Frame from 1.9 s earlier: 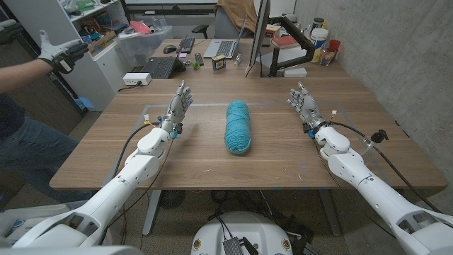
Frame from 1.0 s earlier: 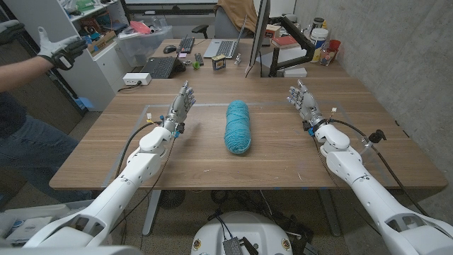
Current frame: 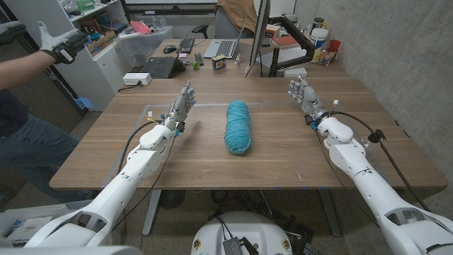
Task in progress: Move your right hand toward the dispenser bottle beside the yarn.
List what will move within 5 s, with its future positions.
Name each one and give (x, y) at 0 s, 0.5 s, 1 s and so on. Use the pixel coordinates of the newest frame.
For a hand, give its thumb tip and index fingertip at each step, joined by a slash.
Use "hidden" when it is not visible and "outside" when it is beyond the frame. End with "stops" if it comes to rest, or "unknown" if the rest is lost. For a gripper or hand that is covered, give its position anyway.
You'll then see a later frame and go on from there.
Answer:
right robot hand: (299, 75)/(292, 82) (300, 71)/(293, 78) (303, 67)/(295, 76) (306, 64)/(299, 72) (309, 61)/(302, 69) (313, 58)/(306, 64) (316, 52)/(308, 59) (320, 49)/(312, 55) (324, 47)/(315, 53) (327, 45)/(317, 50) (333, 44)/(322, 49)
gloved human hand on the left: (18, 23)/(26, 26) (19, 23)/(26, 27) (20, 24)/(26, 28) (21, 25)/(27, 29) (21, 25)/(27, 30) (21, 26)/(27, 30) (19, 26)/(26, 31) (17, 26)/(24, 31) (14, 27)/(21, 31) (11, 27)/(19, 31) (9, 27)/(17, 31)
gloved human hand on the right: (40, 22)/(78, 30) (38, 18)/(76, 25) (34, 15)/(74, 22) (30, 12)/(71, 19) (24, 10)/(68, 16) (14, 6)/(59, 9) (6, 3)/(52, 5) (1, 0)/(46, 1) (0, 1)/(43, 0) (0, 2)/(40, 0) (0, 3)/(39, 0)

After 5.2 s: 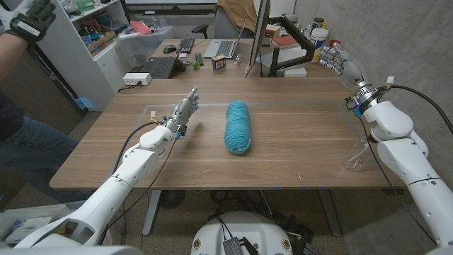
right robot hand: (335, 44)/(323, 48) (342, 42)/(330, 46) (348, 42)/(336, 45) (352, 44)/(340, 45) (357, 46)/(345, 47) (362, 49)/(350, 48) (365, 51)/(353, 49) (363, 54)/(353, 52) (359, 57)/(351, 55) (359, 59)/(352, 56) (363, 62)/(357, 58)
gloved human hand on the right: (0, 3)/(38, 0) (0, 2)/(35, 0) (0, 3)/(32, 0) (0, 5)/(29, 0) (0, 7)/(28, 0) (0, 8)/(26, 0) (0, 8)/(22, 0) (2, 6)/(19, 0) (6, 4)/(16, 0) (7, 4)/(16, 1) (11, 7)/(18, 5)

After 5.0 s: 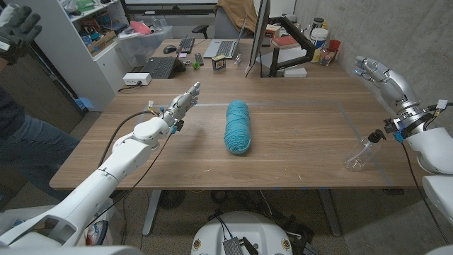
right robot hand: (363, 62)/(357, 58) (367, 65)/(361, 61) (368, 67)/(365, 62) (369, 71)/(367, 64) (368, 77)/(368, 66) (369, 81)/(370, 69) (370, 85)/(371, 73) (371, 89)/(372, 78) (371, 93)/(373, 82) (373, 97)/(376, 85) (373, 101)/(378, 89)
gloved human hand on the left: outside outside outside outside (7, 11)/(14, 16) (9, 15)/(16, 18) (11, 18)/(18, 21) (15, 19)/(21, 22) (18, 19)/(24, 22) stops
gloved human hand on the right: (11, 7)/(18, 5) (10, 9)/(18, 7) (10, 9)/(17, 9) (8, 11)/(18, 11) (6, 14)/(21, 14) (4, 18)/(21, 18) (9, 22)/(22, 21) (12, 24)/(23, 24) (12, 27)/(25, 27) (12, 30)/(27, 30) (14, 33)/(28, 34)

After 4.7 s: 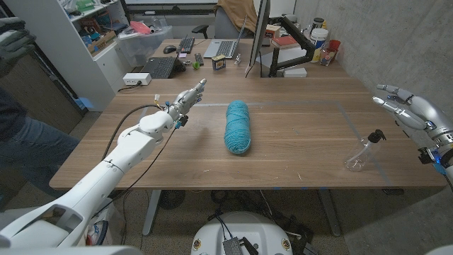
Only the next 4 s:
right robot hand: (374, 98)/(377, 86) (373, 103)/(378, 90) (370, 107)/(377, 93) (363, 110)/(371, 97) (356, 113)/(364, 99) (353, 117)/(361, 103) (351, 121)/(360, 106) (351, 123)/(360, 109) (352, 126)/(361, 111)
gloved human hand on the right: (13, 32)/(28, 32) (16, 34)/(28, 35) (17, 38)/(29, 38) (18, 41)/(29, 40) (17, 44)/(30, 43) (18, 48)/(31, 46) (18, 53)/(33, 49) (16, 58)/(35, 51) (14, 62)/(37, 52)

